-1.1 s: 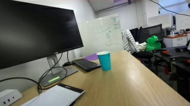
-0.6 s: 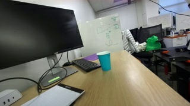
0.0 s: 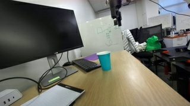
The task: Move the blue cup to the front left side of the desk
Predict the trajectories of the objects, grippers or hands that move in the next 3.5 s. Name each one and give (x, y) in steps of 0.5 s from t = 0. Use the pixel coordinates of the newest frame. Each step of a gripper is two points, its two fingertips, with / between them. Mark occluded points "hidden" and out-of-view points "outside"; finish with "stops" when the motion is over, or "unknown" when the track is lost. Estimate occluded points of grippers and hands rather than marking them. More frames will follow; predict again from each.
blue plastic cup: (104, 61) (104, 61) (104, 61) (105, 61) (105, 61) (108, 62) (120, 70) (135, 74)
gripper: (119, 26)/(116, 25) (116, 42)/(112, 43) (112, 48)/(107, 50) (110, 54)/(108, 55) (108, 55)/(108, 55) (108, 56)/(108, 56) (118, 61)/(118, 61) (131, 64)/(131, 64)

